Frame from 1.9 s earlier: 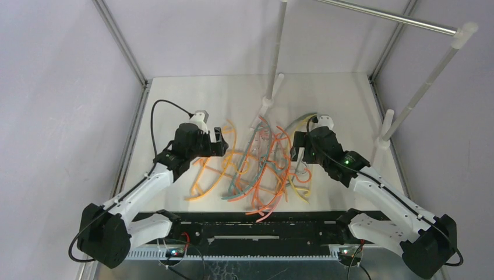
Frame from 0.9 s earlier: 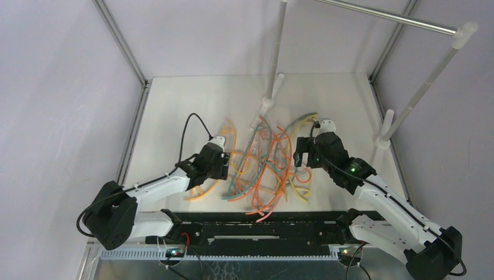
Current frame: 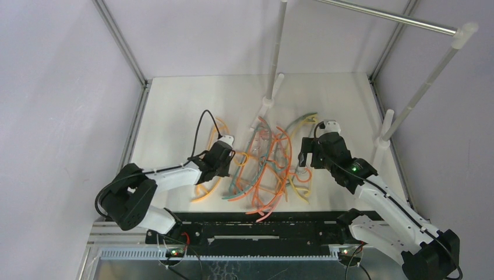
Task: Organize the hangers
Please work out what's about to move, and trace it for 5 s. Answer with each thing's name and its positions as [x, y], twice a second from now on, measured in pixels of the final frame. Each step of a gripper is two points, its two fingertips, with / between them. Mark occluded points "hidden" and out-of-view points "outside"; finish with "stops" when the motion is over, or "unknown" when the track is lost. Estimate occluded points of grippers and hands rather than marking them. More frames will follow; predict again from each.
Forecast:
yellow-orange plastic hanger: [218, 162] [225, 124] [263, 111] [295, 88] [297, 85] [330, 72] [364, 46] [393, 36] [419, 37] [430, 47] [423, 62]
robot's left gripper: [226, 169]/[226, 169] [235, 131]/[235, 131] [273, 114]/[273, 114] [302, 93]/[302, 93] [307, 96]/[307, 96] [276, 93]/[293, 98] [256, 106]/[274, 113] [250, 113]/[269, 119] [242, 118]/[261, 123] [238, 124]/[258, 129] [233, 146]/[252, 152]
robot's right gripper: [301, 156]/[322, 156] [301, 154]/[320, 153] [287, 137]/[305, 132] [269, 139]/[285, 133] [285, 130]/[286, 130] [317, 124]/[319, 124] [343, 95]/[344, 95] [366, 78]/[367, 79] [385, 82]/[387, 82] [386, 98]/[396, 105] [353, 119]/[367, 128]

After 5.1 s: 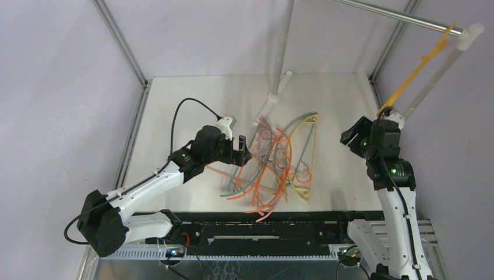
yellow-orange plastic hanger: [421, 67] [422, 68] [427, 71] stops
teal plastic hanger: [252, 163] [252, 163] [252, 163] [252, 163] [252, 163] [253, 163] [255, 163] [260, 157] stops
robot's left gripper: [232, 150]/[251, 155] [232, 167]/[247, 172] [234, 171]/[246, 175] [236, 168]/[247, 173] [239, 164]/[247, 169] [233, 170]/[240, 174] [238, 174]/[239, 174] [240, 166]/[240, 166] [247, 151]/[247, 151] [242, 161]/[247, 162] [242, 169]/[247, 170]
robot's right gripper: [344, 133]/[357, 142] [307, 160]/[322, 163] [300, 161]/[314, 163] [299, 161]/[313, 163] [298, 160]/[312, 162] [298, 160]/[312, 162] [298, 161]/[312, 163] [297, 161]/[310, 163] [285, 159]/[296, 160] [282, 164]/[292, 165] [289, 166]/[300, 167]

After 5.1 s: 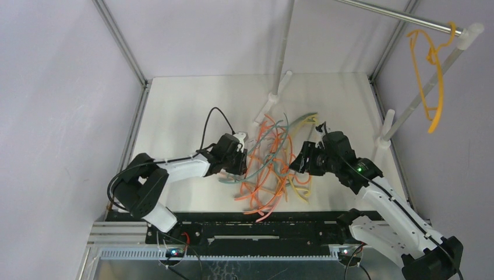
teal plastic hanger: [263, 155] [264, 154] [264, 154] [263, 153] [263, 152] [264, 151] [268, 141] [270, 128] [269, 124] [269, 124] [270, 116]
orange plastic hanger: [266, 159] [267, 159] [267, 159] [267, 157] [267, 156] [269, 157] [272, 149] [275, 136] [275, 133] [274, 132] [272, 124]
robot's left gripper: [242, 169]/[247, 170] [241, 151]/[252, 155] [235, 156]/[244, 160] [239, 166]/[239, 166] [241, 160]/[241, 160] [245, 164]/[245, 164] [249, 160]/[249, 160] [252, 149]/[252, 149] [250, 146]/[250, 146] [250, 146]/[250, 146] [253, 141]/[253, 141]
robot's right gripper: [290, 166]/[301, 168] [293, 166]/[303, 168] [298, 165]/[309, 167] [305, 168]/[316, 171] [303, 168]/[313, 171] [298, 169]/[307, 172] [295, 170]/[305, 172] [291, 162]/[301, 164] [297, 156]/[307, 158] [283, 151]/[293, 152] [284, 147]/[284, 147]

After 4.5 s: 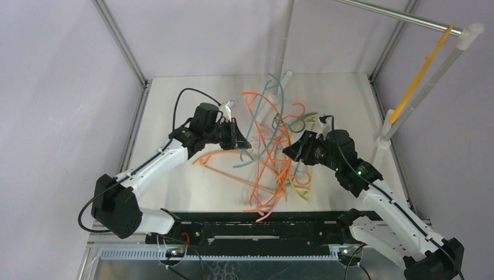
teal plastic hanger: [269, 124] [270, 116] [272, 110] [275, 108] [281, 112] [281, 126] [286, 116] [286, 116] [288, 111] [289, 97] [289, 84]
orange plastic hanger: [274, 132] [272, 124] [271, 117] [274, 112] [280, 119] [276, 130] [254, 126] [254, 130] [260, 150] stops
robot's left gripper: [250, 146]/[250, 146] [253, 141]/[253, 141] [261, 141]/[261, 141] [267, 138]/[267, 138] [269, 141]/[269, 141] [256, 148]/[256, 148] [272, 136]/[272, 136] [270, 136]/[270, 136] [268, 134]/[268, 134] [275, 121]/[275, 121] [269, 116]/[269, 116]
robot's right gripper: [283, 151]/[292, 152] [284, 147]/[284, 147] [281, 142]/[281, 142] [274, 148]/[274, 148] [291, 152]/[291, 152] [301, 162]/[301, 162] [277, 156]/[277, 156] [277, 159]/[281, 158] [285, 159]/[297, 159] [273, 147]/[282, 148] [274, 146]/[280, 144]

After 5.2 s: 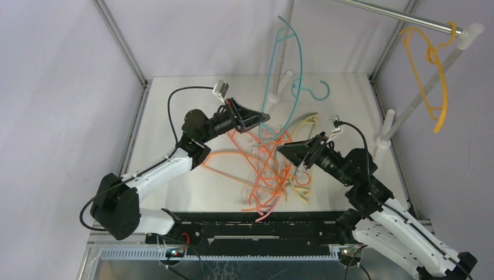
teal plastic hanger: [287, 84] [284, 83] [286, 87] [288, 89] [288, 89] [286, 87] [305, 89] [348, 84] [365, 62] [379, 43] [388, 34]
robot's left gripper: [269, 116]/[269, 116] [267, 114]/[267, 114] [267, 118]/[267, 118] [270, 118]/[270, 118] [270, 118]/[270, 118] [269, 116]/[269, 116] [264, 135]/[269, 131] [253, 139]/[262, 139] [250, 140]/[260, 141] [245, 136]/[255, 136] [241, 133]/[251, 132]
robot's right gripper: [278, 146]/[283, 144] [266, 139]/[273, 138] [272, 145]/[278, 142] [270, 143]/[278, 142] [267, 132]/[274, 132] [260, 131]/[261, 131] [275, 142]/[276, 142] [318, 130]/[319, 130] [333, 101]/[334, 101] [345, 85]/[346, 85] [360, 78]/[361, 79]

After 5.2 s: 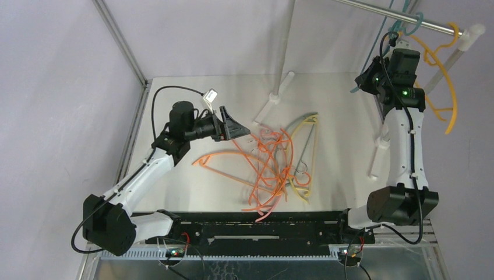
teal plastic hanger: [391, 32] [402, 36] [417, 45] [420, 66] [417, 68] stops
orange plastic hanger: [259, 150] [259, 150] [259, 150] [259, 150] [259, 150] [259, 150] [259, 150] [259, 150] [259, 150] [265, 144] [275, 134]
robot's left gripper: [239, 132]/[249, 131] [236, 133]/[246, 131] [238, 135]/[248, 132] [238, 134]/[248, 132] [237, 141]/[248, 137] [234, 146]/[246, 143] [232, 150]/[245, 147] [230, 155]/[243, 152] stops
robot's right gripper: [360, 80]/[361, 80] [372, 83]/[373, 84] [381, 92]/[386, 95] [363, 109]/[380, 119] [347, 150]/[364, 159] [326, 166]/[340, 171] [283, 165]/[296, 164] [272, 151]/[281, 152] [271, 164]/[280, 164] [270, 170]/[277, 170] [281, 170]/[281, 170]

